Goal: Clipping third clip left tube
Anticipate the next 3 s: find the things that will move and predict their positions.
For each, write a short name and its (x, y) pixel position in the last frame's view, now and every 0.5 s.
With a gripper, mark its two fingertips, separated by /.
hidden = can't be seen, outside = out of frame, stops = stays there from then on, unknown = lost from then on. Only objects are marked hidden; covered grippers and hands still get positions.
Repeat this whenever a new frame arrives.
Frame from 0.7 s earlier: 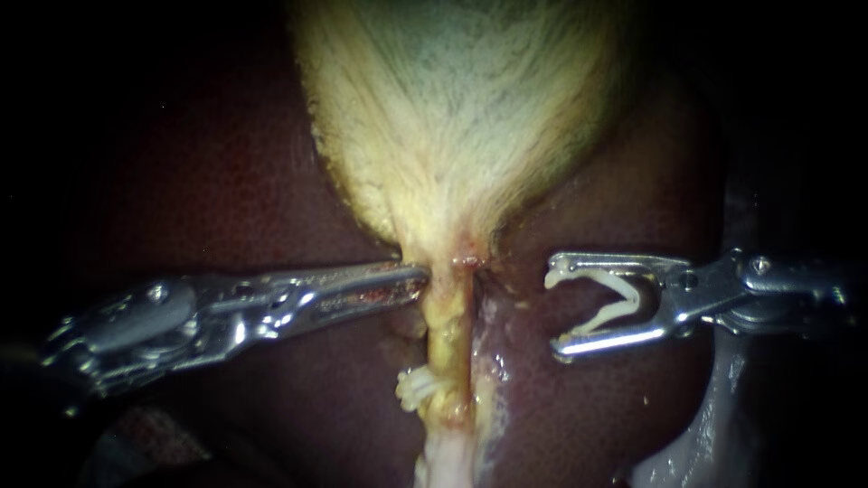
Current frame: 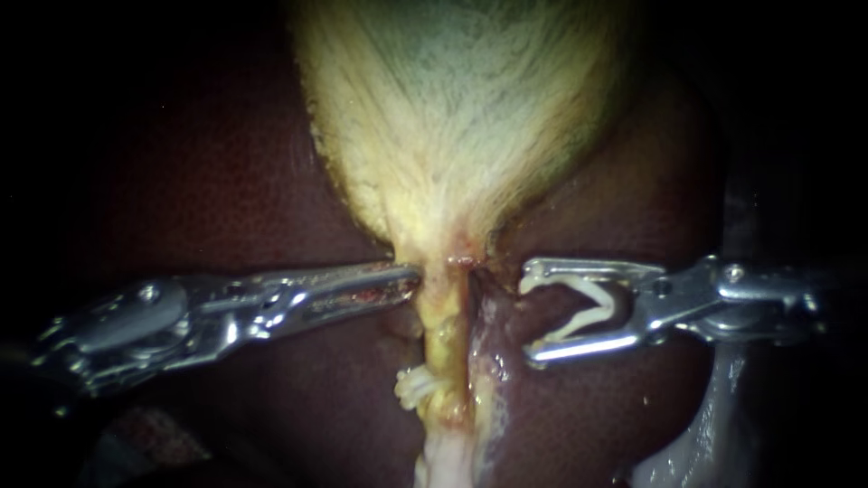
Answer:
white surgical clip: (571, 308) (524, 325) (478, 342) (439, 355) (429, 354) (419, 352) (411, 351)
yellowish duct: (439, 332) (427, 334) (414, 336) (405, 337) (408, 336) stops
left gripper: (419, 272)/(416, 289) (401, 280)/(398, 297) (383, 287)/(380, 305) (371, 292)/(367, 311) (380, 291)/(376, 310) (390, 289)/(386, 308) (397, 287)/(393, 306)
right gripper: (523, 267)/(526, 359) (481, 286)/(480, 372) (438, 306)/(434, 384) (402, 321)/(395, 394) (391, 319)/(385, 391) (379, 316)/(375, 389) (370, 314)/(366, 386)

